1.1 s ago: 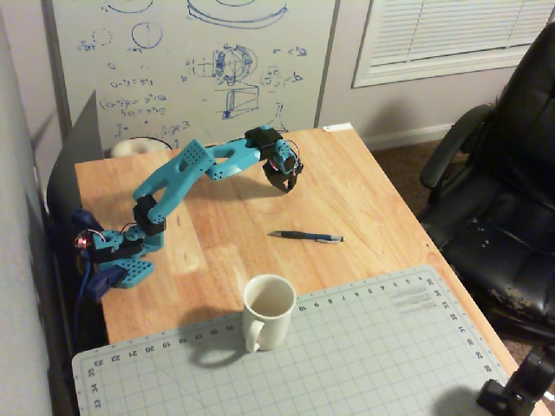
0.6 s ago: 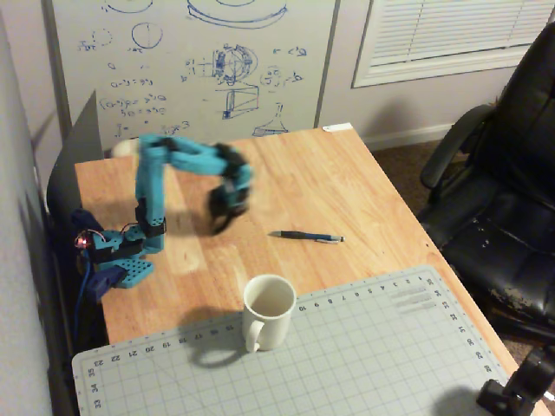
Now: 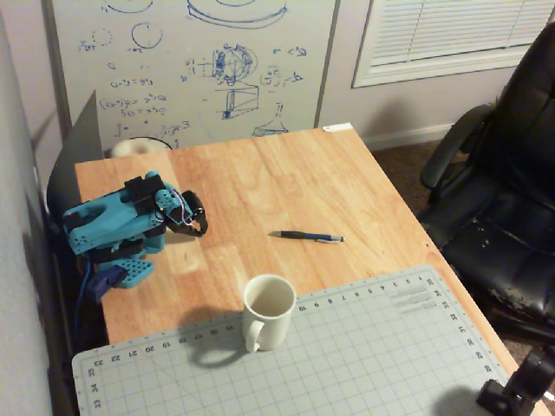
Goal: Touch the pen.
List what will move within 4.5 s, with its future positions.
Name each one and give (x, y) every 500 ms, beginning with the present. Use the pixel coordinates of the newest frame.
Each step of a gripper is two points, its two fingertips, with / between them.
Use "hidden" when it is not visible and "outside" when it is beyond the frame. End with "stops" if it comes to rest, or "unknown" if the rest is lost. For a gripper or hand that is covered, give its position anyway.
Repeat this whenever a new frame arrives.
robot gripper: (199, 236)/(204, 234) (200, 233)/(205, 231) (221, 198)/(225, 196) (272, 197)/(277, 194) (294, 210)/(298, 208) (297, 228)/(302, 226) (295, 231)/(299, 229) stops

